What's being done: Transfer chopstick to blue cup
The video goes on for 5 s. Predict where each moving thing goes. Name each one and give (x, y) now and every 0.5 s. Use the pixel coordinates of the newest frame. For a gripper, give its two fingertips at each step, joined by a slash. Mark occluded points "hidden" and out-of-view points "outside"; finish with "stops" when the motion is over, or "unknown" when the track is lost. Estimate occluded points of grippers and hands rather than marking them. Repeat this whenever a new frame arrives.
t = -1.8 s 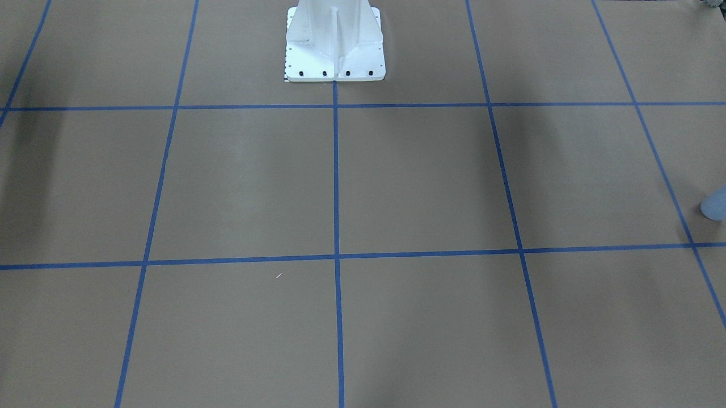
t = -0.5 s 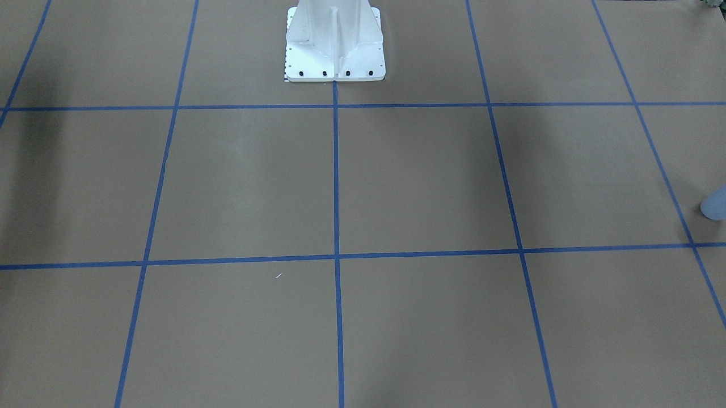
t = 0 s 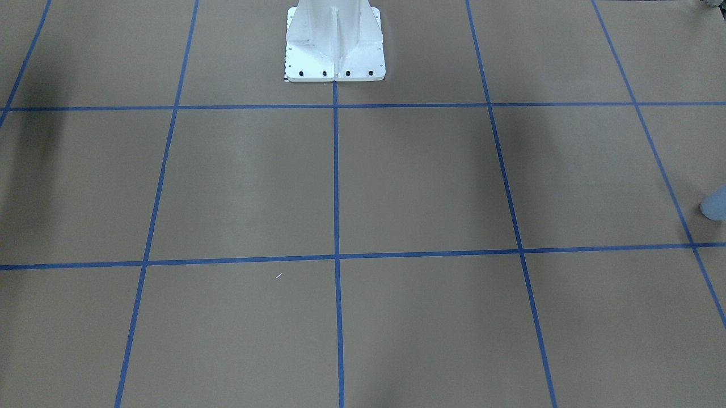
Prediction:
blue cup: (719, 203) (719, 203) (719, 203) (719, 203) (718, 201) (717, 200) (690, 199) (622, 197) (473, 188) (357, 179) (333, 171)
robot's left gripper: outside outside outside outside/(707, 188) (723, 199)/(703, 195) (712, 197)/(710, 196) (713, 189)/(710, 188) (603, 194)/(601, 193) (425, 183)/(422, 183) (329, 176)/(327, 176) (317, 170)/(315, 170)
robot's right gripper: outside outside outside outside stops

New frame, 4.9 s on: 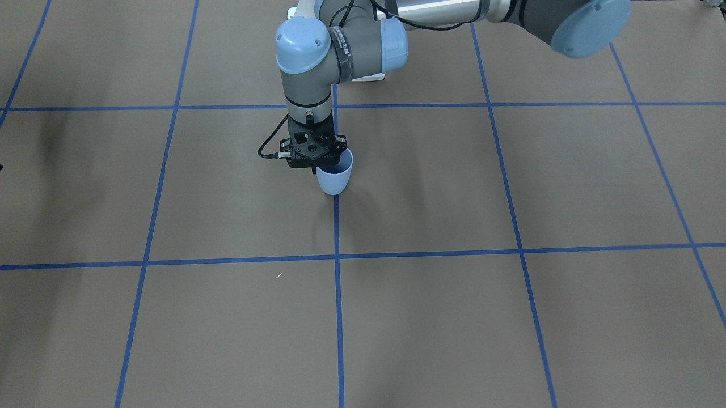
robot's left gripper: (317, 171)/(315, 171) (322, 167)/(310, 167) (385, 166)/(339, 162) (572, 212)/(521, 198) outside outside outside outside stops
robot's right gripper: outside (1, 173)/outside outside outside outside outside outside outside outside outside outside

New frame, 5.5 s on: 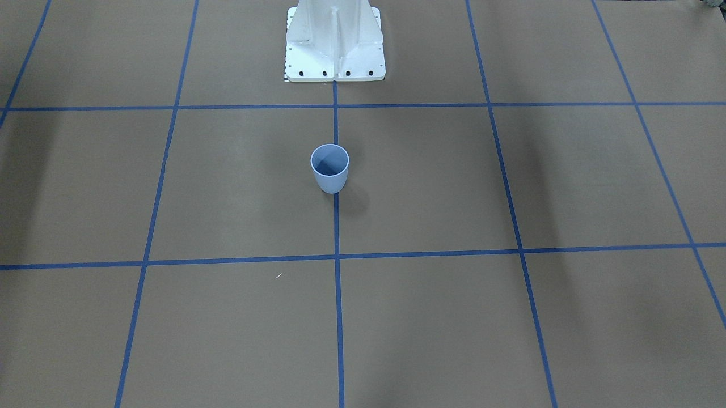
pink chopstick: hidden hidden hidden hidden (234, 150) (274, 153) (314, 155) (317, 162) (320, 168) stops
robot's right gripper: outside outside outside (123, 168)/(118, 170) (236, 153)/(231, 154) (288, 154)/(283, 154) (305, 160)/(301, 160) (311, 164)/(307, 163) (319, 167)/(306, 165) (324, 164)/(275, 160) (213, 211)/(154, 212)

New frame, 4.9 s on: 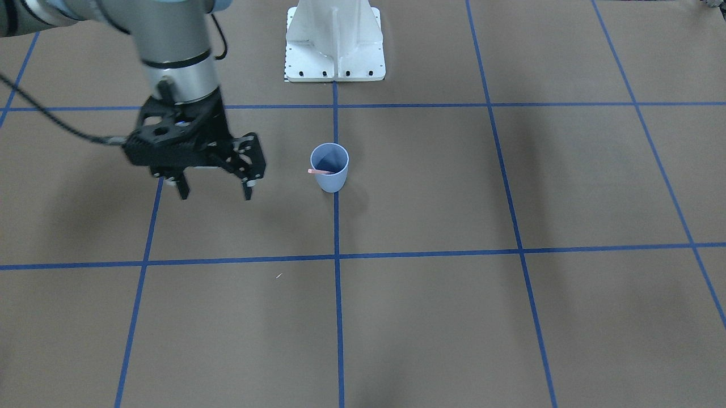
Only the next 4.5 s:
robot's right gripper: (245, 197)/(188, 198) (73, 260)/(7, 270) outside outside outside stops

